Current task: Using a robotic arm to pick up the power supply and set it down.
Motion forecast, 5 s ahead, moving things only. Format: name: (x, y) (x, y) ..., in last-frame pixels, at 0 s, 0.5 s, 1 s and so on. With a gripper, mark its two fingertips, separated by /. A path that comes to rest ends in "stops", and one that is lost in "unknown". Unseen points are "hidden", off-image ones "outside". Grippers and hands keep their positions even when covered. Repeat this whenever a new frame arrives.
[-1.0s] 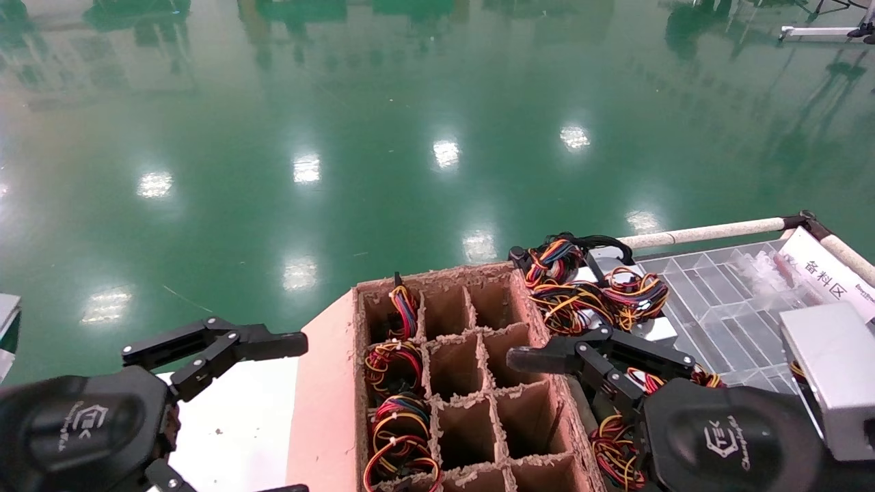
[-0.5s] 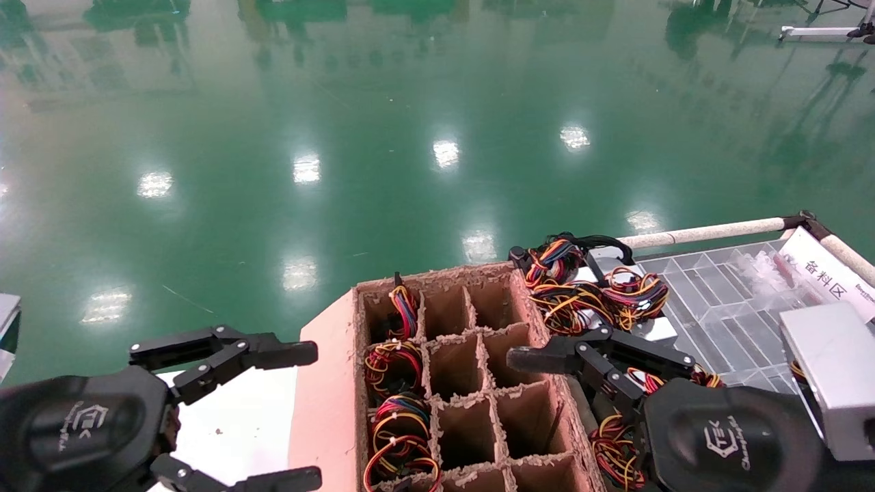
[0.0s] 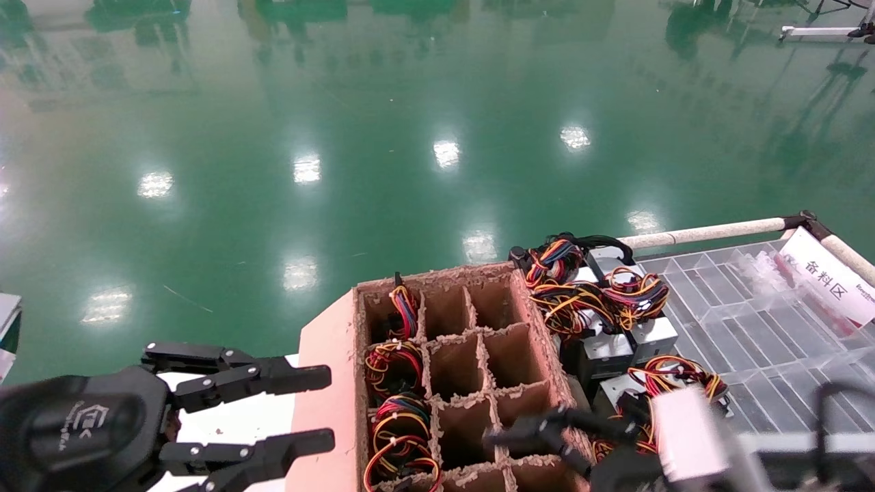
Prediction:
grey power supply with coloured cables: hidden hidden hidden hidden hidden hidden (488, 312) (562, 253) (686, 156) (694, 169) (673, 209)
robot's left gripper: (324, 442)/(323, 365) (330, 412)/(330, 389) (331, 404)/(331, 397) (331, 411)/(330, 390) (326, 438)/(324, 368) (311, 472)/(311, 347) (302, 486)/(304, 340) stops
robot's right gripper: outside/(488, 461) outside outside outside outside outside (469, 333)/(470, 328) (636, 29)/(638, 23) outside (740, 74)/(742, 71) (702, 126)/(704, 123)

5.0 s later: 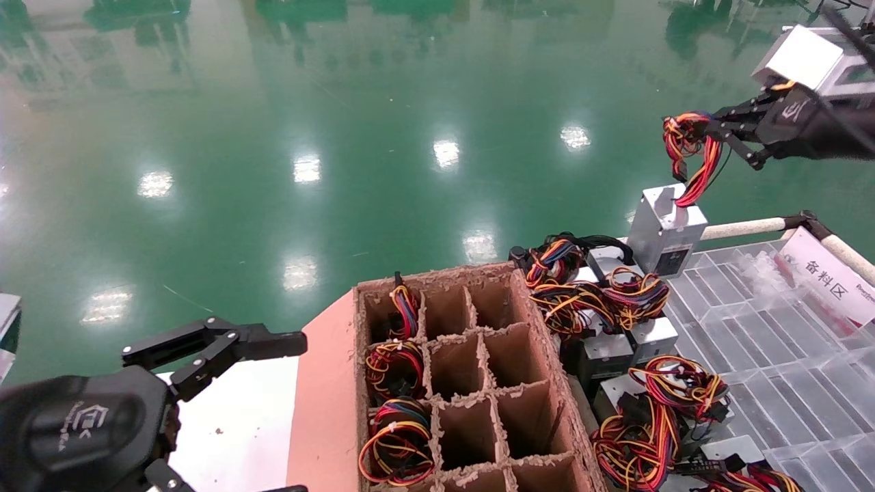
grey power supply with coloured cables: (673, 209) (666, 234) (655, 250) (652, 244) (649, 239) (649, 230) (647, 236) (644, 245) (649, 258) (650, 263) (646, 265)
robot's right gripper: (702, 126)/(704, 123) (680, 152)/(682, 150) (663, 176)/(665, 174) (661, 165)/(664, 163) (656, 162)/(659, 160) (663, 153)/(666, 151) (657, 162)/(660, 161) (664, 164)/(667, 163) (681, 184)/(684, 184) (681, 187)/(688, 186) (675, 178)/(700, 173)

